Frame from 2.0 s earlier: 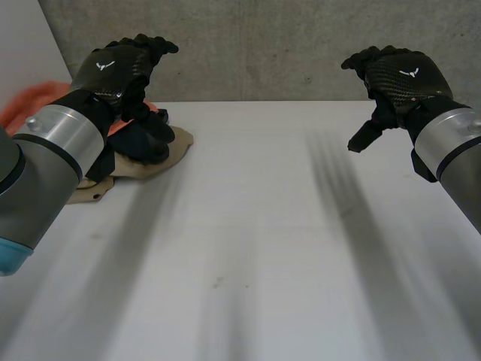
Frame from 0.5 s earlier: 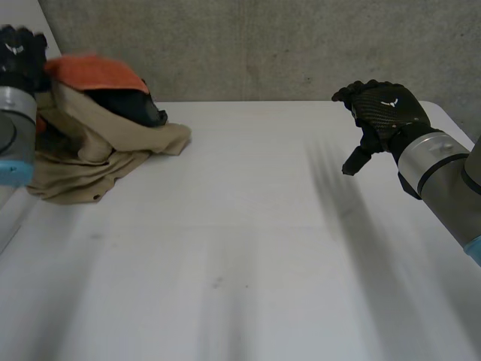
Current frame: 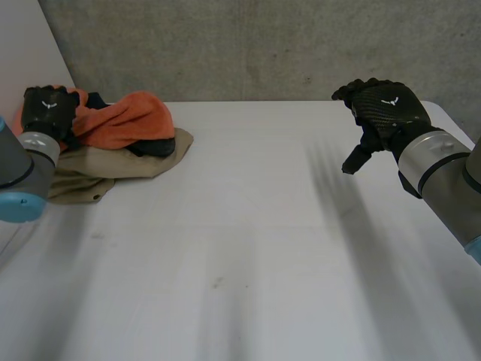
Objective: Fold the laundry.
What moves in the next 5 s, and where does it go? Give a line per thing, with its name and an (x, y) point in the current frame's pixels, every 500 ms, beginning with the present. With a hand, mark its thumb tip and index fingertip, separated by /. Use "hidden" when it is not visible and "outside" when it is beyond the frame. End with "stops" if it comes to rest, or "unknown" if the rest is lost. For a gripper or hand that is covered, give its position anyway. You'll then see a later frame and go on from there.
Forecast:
orange towel: (99, 120) (99, 120) (188, 172) (277, 224) (275, 224) (276, 188) (276, 142) (278, 119) (288, 189) (293, 231) (293, 231)
left robot hand: (77, 146)/(77, 100) (78, 143)/(77, 107) (166, 173)/(175, 117) (253, 202)/(273, 126) (222, 224)/(252, 168) (206, 191)/(230, 146) (194, 145)/(206, 106) (187, 120)/(194, 85) (196, 180)/(224, 134) (212, 219)/(251, 172) (236, 227)/(272, 192)
right robot hand: (346, 171)/(334, 98) (342, 174)/(328, 100) (355, 155)/(343, 77) (369, 137)/(358, 54) (366, 227)/(335, 165) (369, 200)/(344, 150) (374, 144)/(361, 104) (380, 113)/(373, 78) (388, 180)/(366, 128) (391, 227)/(361, 165) (389, 242)/(358, 181)

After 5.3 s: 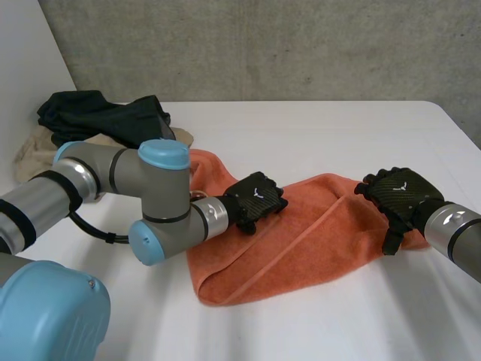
orange towel: (293, 231) (293, 231) (293, 231) (290, 216) (292, 168) (251, 99) (267, 160) (286, 222) (277, 98) (265, 130) (268, 191)
left robot hand: (250, 231)/(285, 205) (221, 212)/(253, 181) (192, 194)/(221, 158) (160, 166)/(179, 133) (136, 99)/(142, 76) (108, 72)/(106, 52) (119, 160)/(120, 141) (130, 233)/(140, 208) outside (126, 162)/(128, 141) (108, 250)/(118, 224)
right robot hand: (388, 252)/(357, 191) (381, 237)/(352, 184) (375, 223)/(347, 178) (373, 189)/(361, 171) (413, 117)/(402, 95) (425, 79)/(415, 49) (426, 171)/(410, 142) (453, 230)/(428, 201) outside (416, 161)/(398, 124) (466, 225)/(436, 188)

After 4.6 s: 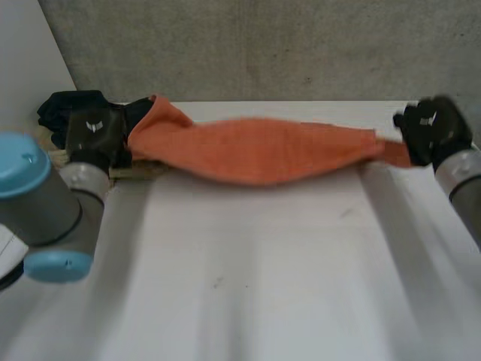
orange towel: (263, 147) (269, 202) (267, 190) (267, 188) (281, 220) (288, 225) (286, 203) (287, 203) (296, 205) (352, 214) (301, 209)
left robot hand: (126, 162)/(128, 141) (104, 272)/(116, 244) (117, 170)/(120, 147) (118, 159)/(121, 138) (114, 241)/(122, 217) (116, 246)/(124, 221) (135, 174)/(137, 136) (151, 181)/(155, 116) (152, 200)/(158, 131) (151, 204)/(158, 133) (147, 193)/(153, 120)
right robot hand: (416, 161)/(398, 124) (479, 241)/(445, 204) (413, 248)/(395, 202) (394, 231)/(384, 198) (448, 244)/(441, 211) (465, 223)/(453, 193) (434, 174)/(416, 137) (433, 189)/(416, 140) (459, 222)/(446, 185) outside (312, 176)/(275, 140)

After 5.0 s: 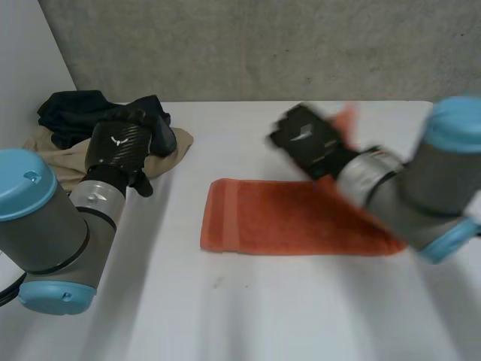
orange towel: (301, 209) (289, 216) (277, 218) (264, 220) (254, 221) (252, 223) (250, 224) (265, 215) (361, 175) (447, 152) (468, 161)
left robot hand: (147, 193)/(153, 120) (186, 187)/(201, 111) (201, 194)/(214, 118) (216, 200)/(228, 124) (230, 204)/(244, 128) (235, 197)/(268, 118) (239, 195)/(282, 115) (239, 196)/(283, 115) (243, 193)/(287, 110) (245, 192)/(288, 109) (247, 200)/(290, 117)
right robot hand: (312, 176)/(275, 140) (282, 206)/(249, 144) (287, 206)/(261, 143) (293, 206)/(273, 142) (299, 210)/(286, 145) (307, 231)/(296, 166) (302, 252)/(293, 188) (296, 250)/(289, 192) (383, 186)/(384, 149) outside outside

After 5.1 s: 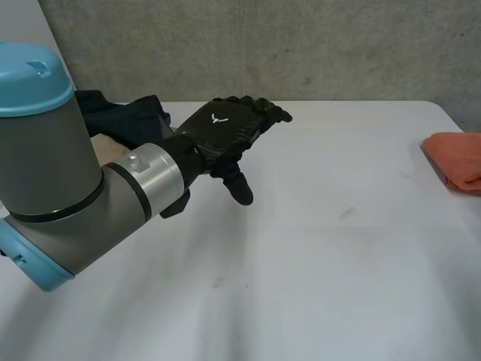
dark navy shorts: (109, 123) (109, 123) (109, 123) (109, 122) (131, 135) (224, 201) (224, 201) (224, 201) (237, 206) (244, 245) (244, 244)
left robot hand: (247, 202)/(290, 119) (186, 144)/(208, 61) (117, 138)/(128, 87) (139, 140)/(147, 111) (173, 146)/(190, 110) (290, 224)/(337, 161) (146, 197)/(170, 142) (127, 192)/(143, 159) (139, 200)/(153, 174) (157, 309)/(187, 243) (145, 251)/(169, 198)
right robot hand: outside (431, 103)/(419, 29) (315, 249)/(279, 183) (323, 279)/(287, 214) (339, 271)/(308, 205) (373, 230)/(353, 164) (324, 220)/(297, 159) (289, 223)/(270, 180) (307, 213)/(285, 185) (350, 297)/(299, 238) (326, 234)/(295, 180)

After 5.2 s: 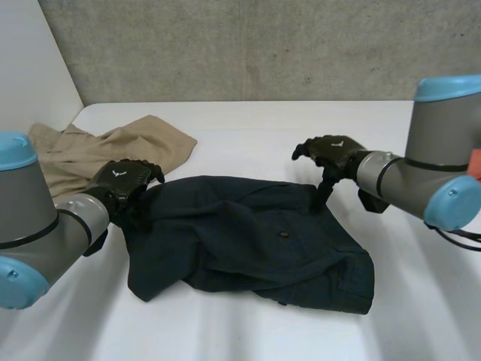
dark navy shorts: (244, 244) (249, 174) (244, 114) (239, 132) (256, 227) (263, 254) (263, 254) (262, 255) (259, 257) stops
left robot hand: (141, 228)/(162, 180) (148, 118)/(160, 84) (160, 63)/(166, 35) (176, 161)/(189, 131) (185, 321)/(208, 287) (186, 303)/(208, 268) (182, 220)/(203, 193) (171, 218)/(187, 194) (158, 211)/(178, 173) (165, 219)/(185, 184) (177, 232)/(195, 205)
right robot hand: (316, 209)/(294, 157) (325, 110)/(310, 73) (334, 59)/(322, 31) (341, 138)/(323, 110) (372, 277)/(338, 244) (393, 310)/(353, 272) (386, 305)/(349, 268) (384, 306)/(347, 269) (384, 307)/(347, 270) stops

